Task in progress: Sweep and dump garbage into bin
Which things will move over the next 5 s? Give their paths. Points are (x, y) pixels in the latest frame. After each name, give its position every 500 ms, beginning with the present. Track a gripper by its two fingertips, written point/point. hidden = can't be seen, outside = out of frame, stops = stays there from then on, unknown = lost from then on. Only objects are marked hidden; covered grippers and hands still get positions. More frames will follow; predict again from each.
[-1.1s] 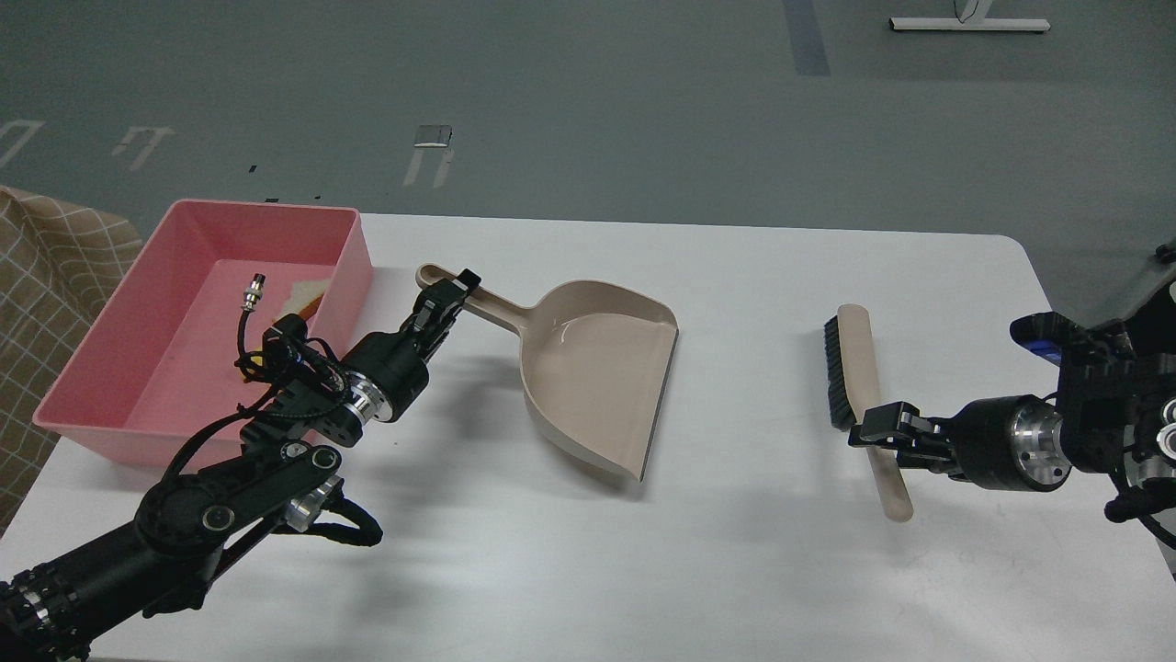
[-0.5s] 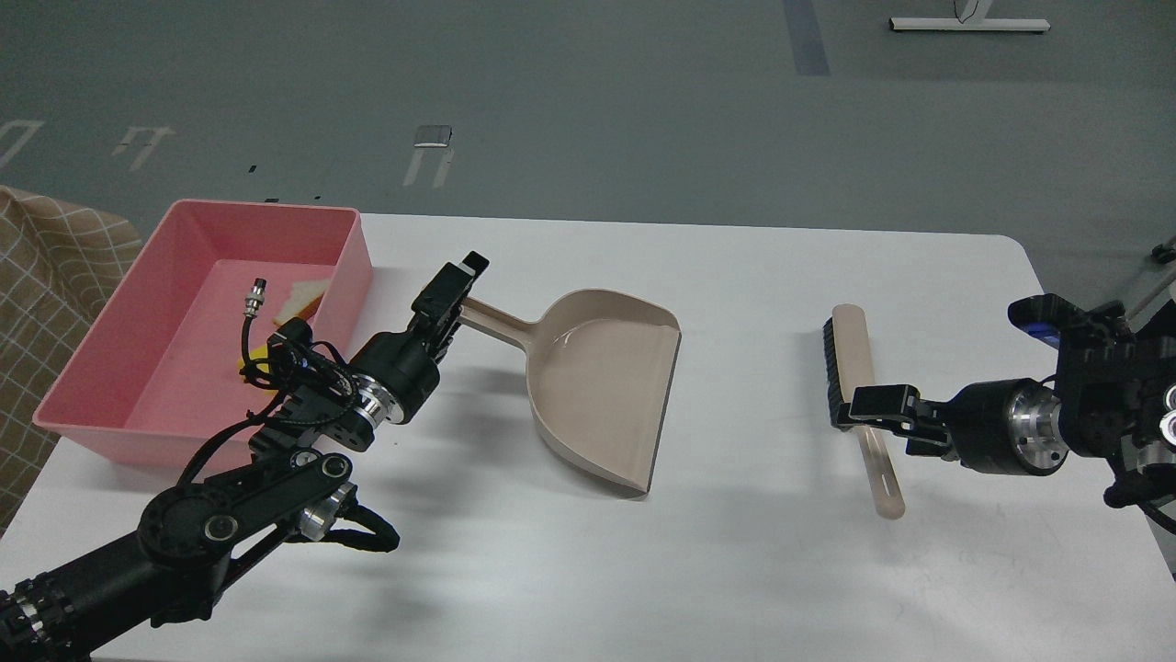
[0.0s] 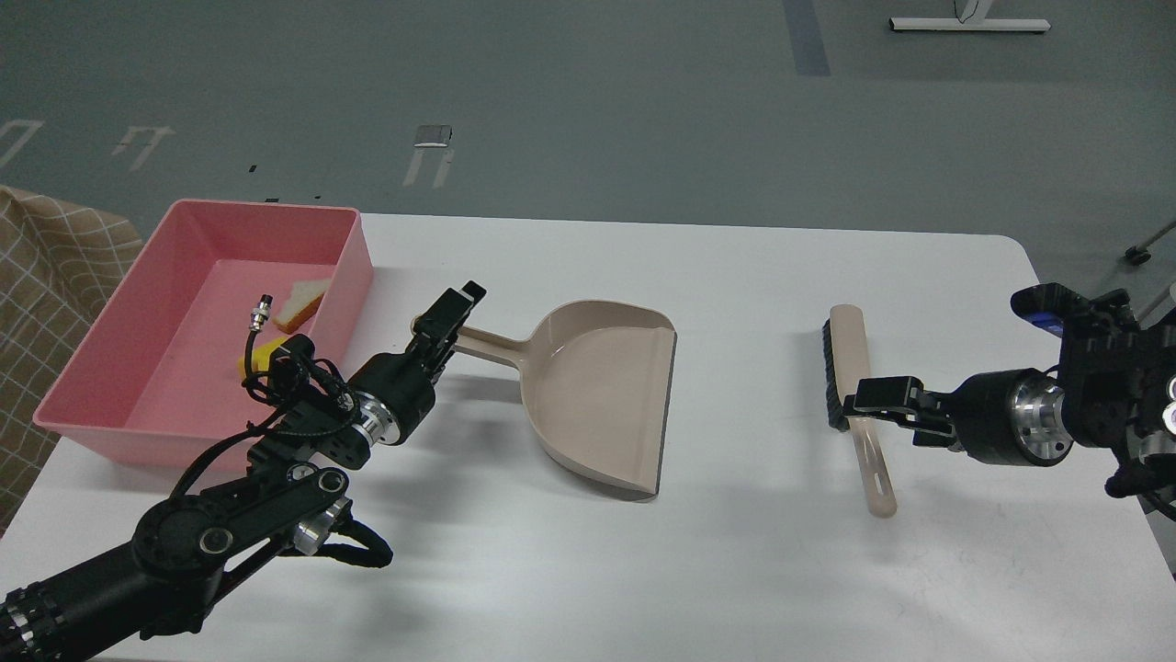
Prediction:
robot's left gripper: (473, 284)/(453, 331) (457, 305)/(430, 348) (437, 318)/(406, 359) (419, 308)/(388, 348) (416, 284)/(387, 326) (408, 215)/(385, 263) (391, 116)/(386, 183) outside/(424, 62) outside outside outside/(453, 7)
robot's right gripper: (846, 405)/(911, 435) (852, 404)/(918, 433) (857, 409)/(924, 438) (858, 408)/(925, 437) (858, 407)/(925, 436) (856, 373)/(923, 401) (862, 238)/(927, 271) outside/(911, 55) outside outside outside/(814, 11)

